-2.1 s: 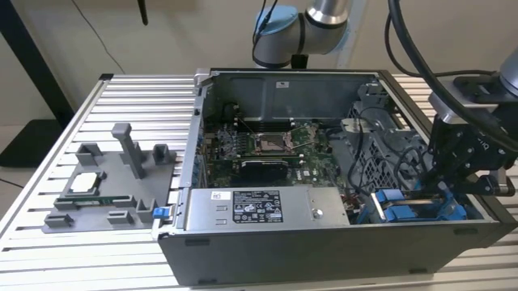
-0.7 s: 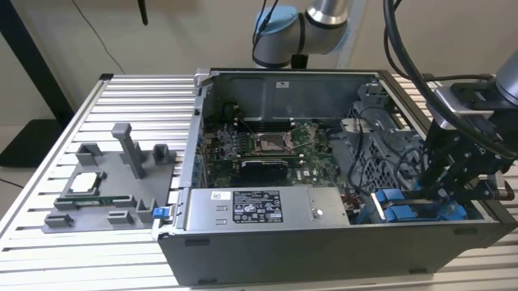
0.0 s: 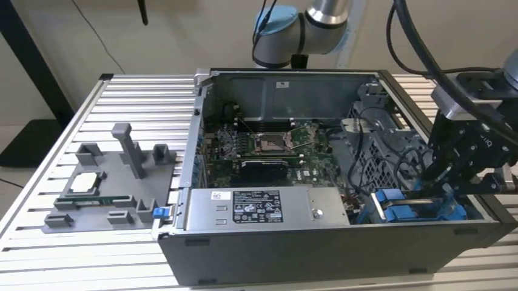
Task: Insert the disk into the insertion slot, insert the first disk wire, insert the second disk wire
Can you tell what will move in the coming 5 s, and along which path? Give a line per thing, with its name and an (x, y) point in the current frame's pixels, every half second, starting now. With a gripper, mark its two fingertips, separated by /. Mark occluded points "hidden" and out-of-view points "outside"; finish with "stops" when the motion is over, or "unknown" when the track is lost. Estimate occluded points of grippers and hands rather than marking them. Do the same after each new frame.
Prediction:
gripper: (425, 155)/(454, 204) (431, 145)/(463, 195) (437, 136)/(470, 186) (435, 132)/(468, 181) (434, 128)/(467, 176) (440, 127)/(472, 174) (439, 126)/(471, 172) (439, 126)/(471, 171) (439, 127)/(471, 172) (437, 129)/(468, 174) (444, 156)/(444, 156)

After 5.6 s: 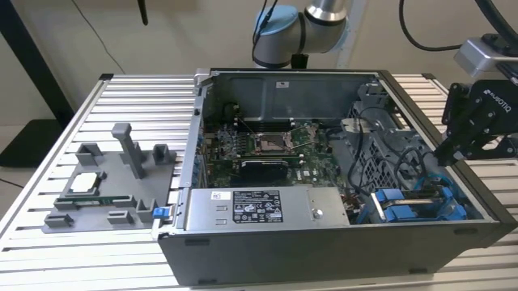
gripper: (444, 157)/(444, 157) (444, 157)/(444, 157) (444, 157)/(444, 157) (443, 154)/(443, 154) (440, 150)/(440, 150) (435, 150)/(435, 150) (431, 152)/(431, 152) (423, 155)/(423, 155) (415, 157)/(415, 157) (411, 161)/(411, 161) (409, 165)/(409, 165)

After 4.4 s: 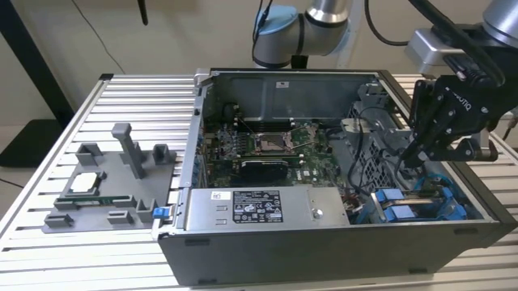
gripper: (411, 160)/(411, 160) (409, 164)/(409, 164) (412, 166)/(412, 166) (415, 168)/(415, 168) (418, 172)/(418, 172) (420, 175)/(420, 175) (420, 175)/(420, 175) (420, 175)/(420, 175) (420, 175)/(420, 175) (419, 177)/(419, 177) (417, 179)/(417, 179)

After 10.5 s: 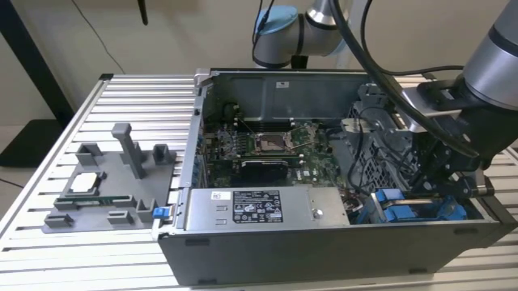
gripper: (420, 185)/(420, 185) (419, 185)/(419, 185) (419, 184)/(419, 184) (419, 184)/(419, 184) (418, 185)/(418, 185) (418, 187)/(418, 187) (410, 157)/(438, 207) (414, 150)/(444, 200) (418, 144)/(449, 194) (422, 136)/(455, 187) (426, 129)/(460, 180)

